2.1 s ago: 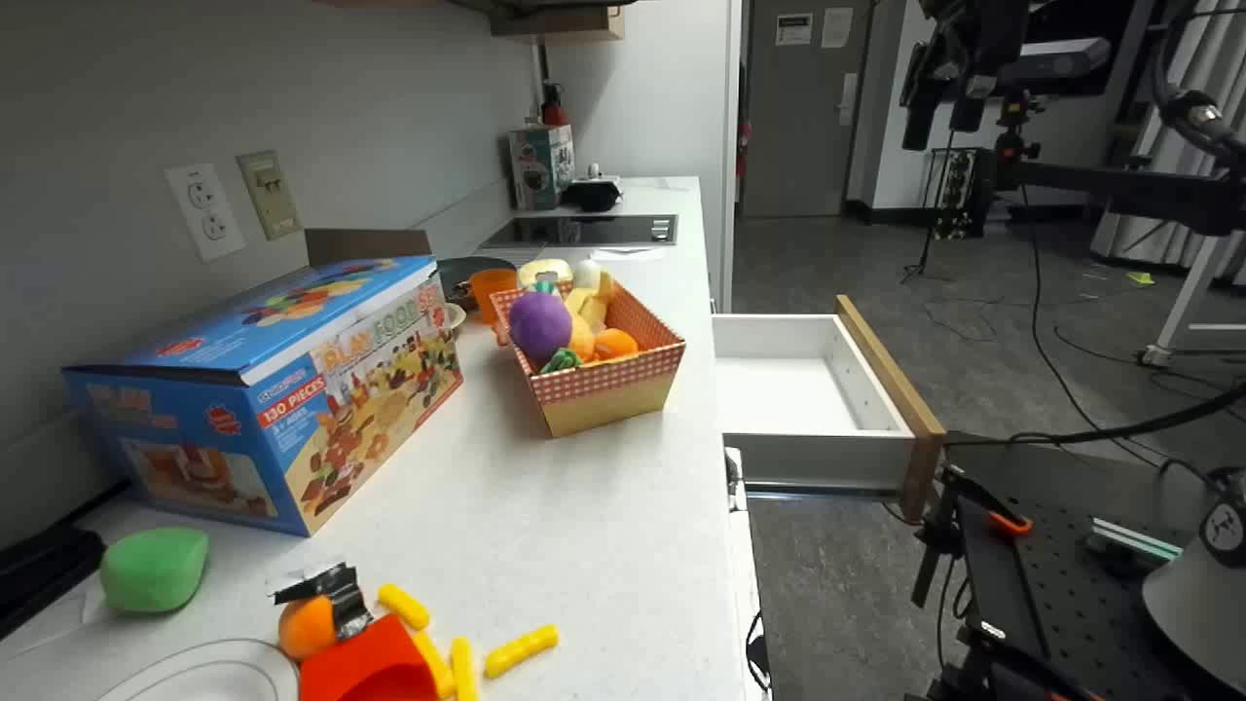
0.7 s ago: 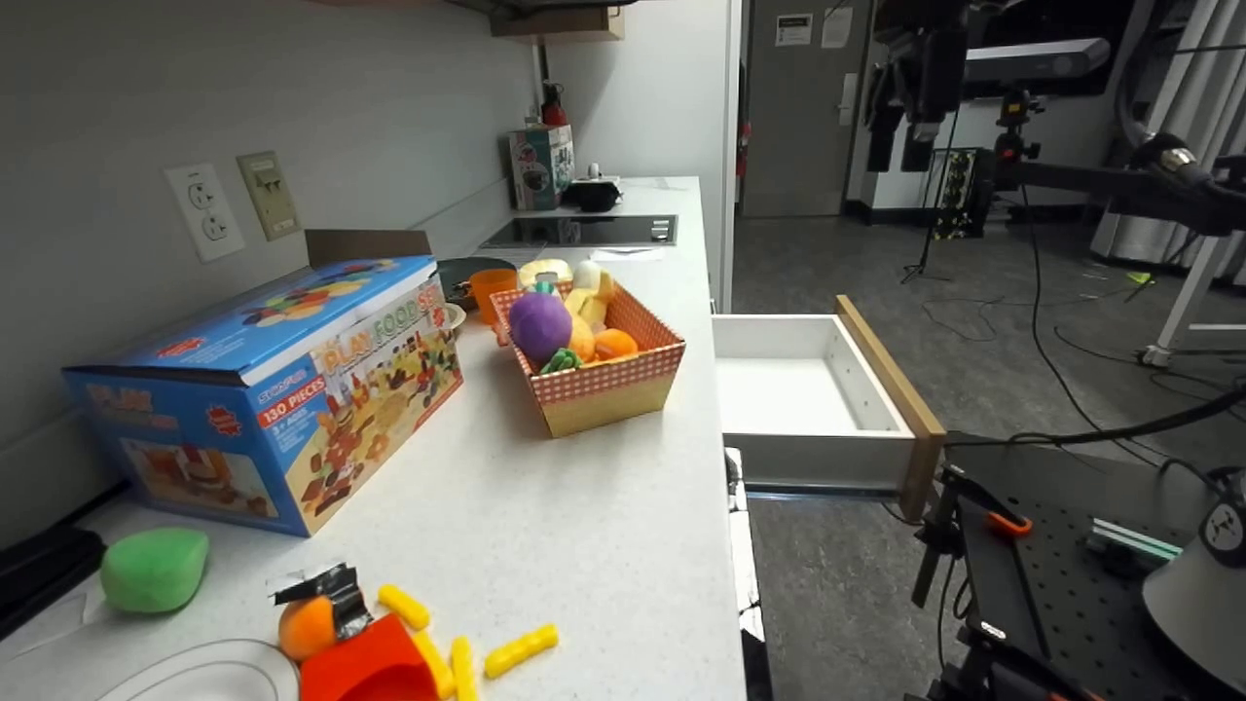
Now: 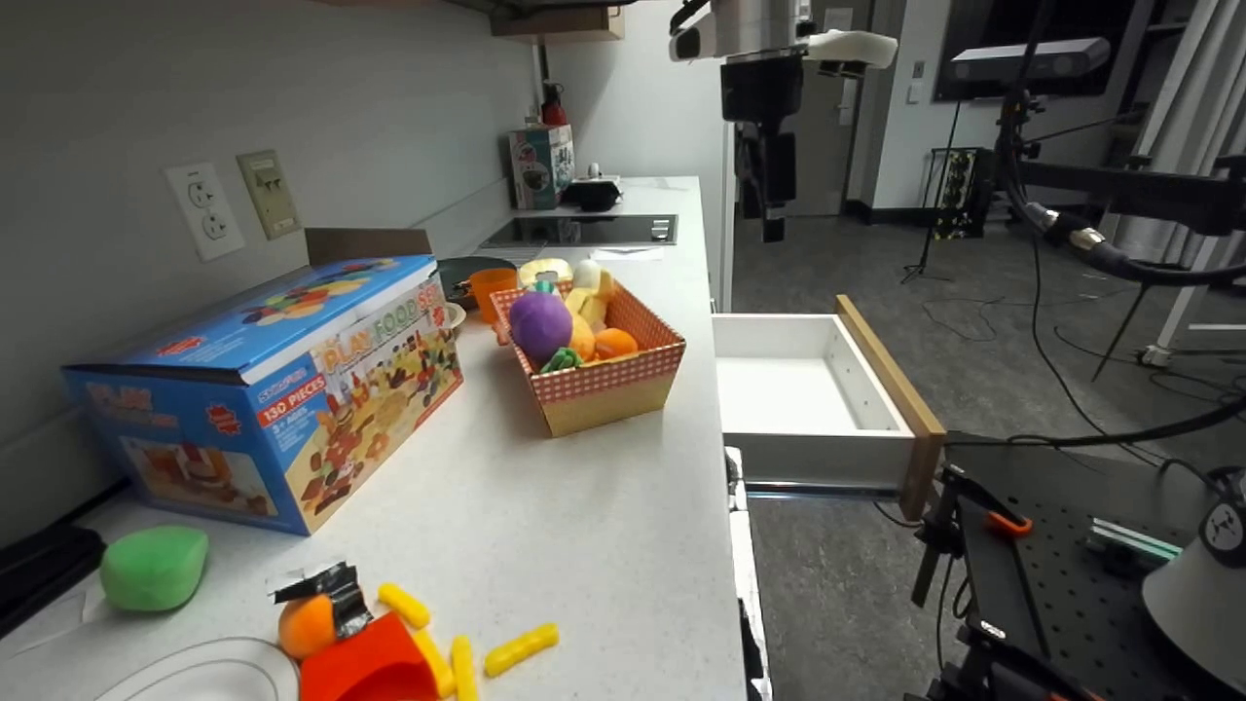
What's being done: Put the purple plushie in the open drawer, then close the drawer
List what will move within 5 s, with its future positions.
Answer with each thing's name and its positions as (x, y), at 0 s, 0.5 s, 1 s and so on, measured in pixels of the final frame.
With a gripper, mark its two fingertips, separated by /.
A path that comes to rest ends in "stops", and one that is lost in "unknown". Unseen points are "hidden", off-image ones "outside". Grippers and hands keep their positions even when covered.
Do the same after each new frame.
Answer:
purple plushie: (539, 323) (539, 323) (539, 323) (538, 323) (535, 324) (532, 325) (521, 324) (584, 267) (690, 211) (751, 210) (769, 228)
gripper: (753, 216)/(773, 239) (729, 219)/(747, 244) (697, 233)/(714, 260) (614, 293)/(631, 326) (538, 303)/(560, 341) (513, 311)/(533, 345) (503, 319)/(512, 335) (565, 258)/(572, 271) (680, 197)/(685, 208) (746, 205)/(748, 214) (763, 227)/(763, 234)

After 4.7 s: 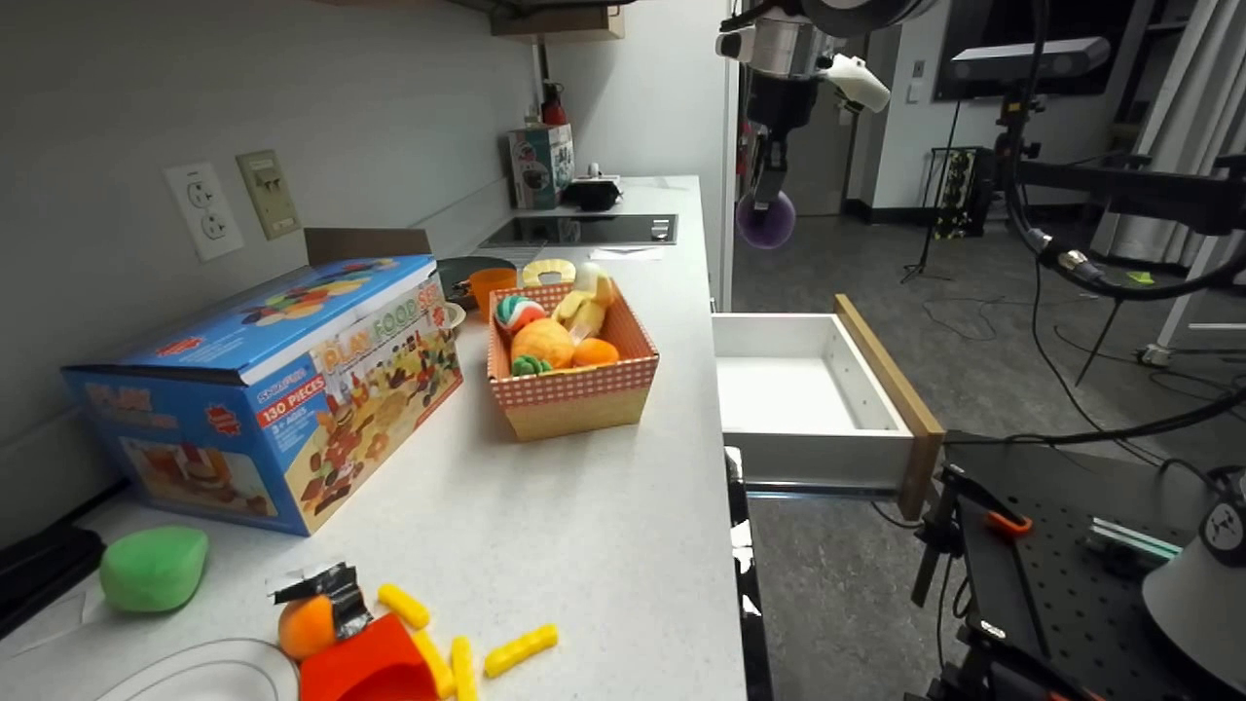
purple plushie: (765, 218) (772, 237) (779, 255) (775, 365) (795, 362) stops
gripper: (755, 214)/(756, 223) (768, 240)/(768, 248) (770, 247)/(768, 260) (764, 233)/(761, 257) (757, 230)/(754, 254) (758, 231)/(755, 256) (769, 266)/(764, 295) (820, 294)/(816, 323) (867, 317)/(864, 346) (896, 328)/(895, 357) (911, 343)/(911, 372)

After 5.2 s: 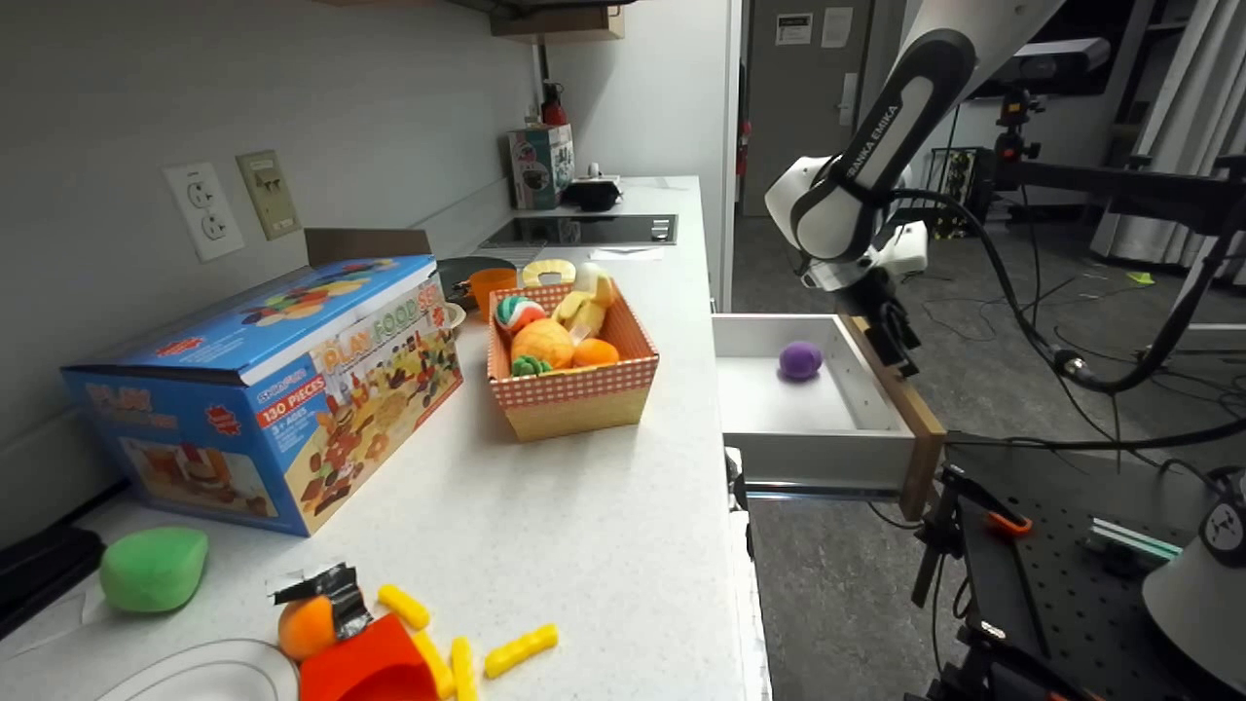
purple plushie: (798, 360) (789, 360) (781, 360) (736, 360) hidden hidden hidden hidden hidden hidden hidden
white drawer with wooden front: (816, 399) (805, 399) (794, 399) (736, 399) (685, 397) (674, 397) (674, 397) (673, 397) (660, 397) (640, 397) (639, 397)
gripper: (914, 344)/(913, 373) (919, 346)/(920, 376) (891, 346)/(891, 376) (834, 348)/(828, 377) (779, 340)/(770, 367) (773, 340)/(764, 368) (774, 340)/(765, 368) (764, 341)/(763, 368) (744, 345)/(744, 370) (729, 348)/(727, 372) (731, 339)/(728, 364)

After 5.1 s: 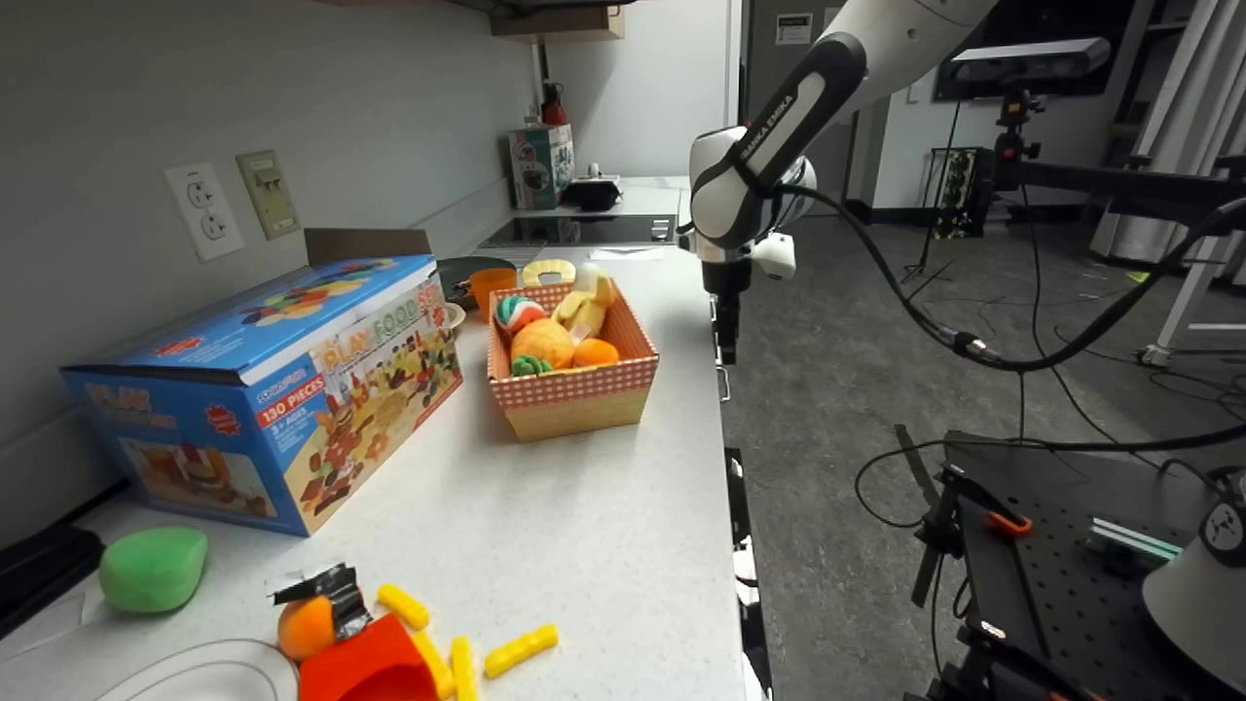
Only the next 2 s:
gripper: (732, 336)/(730, 361) (741, 299)/(742, 326) (730, 267)/(736, 296) (744, 261)/(751, 291) (745, 261)/(752, 292)

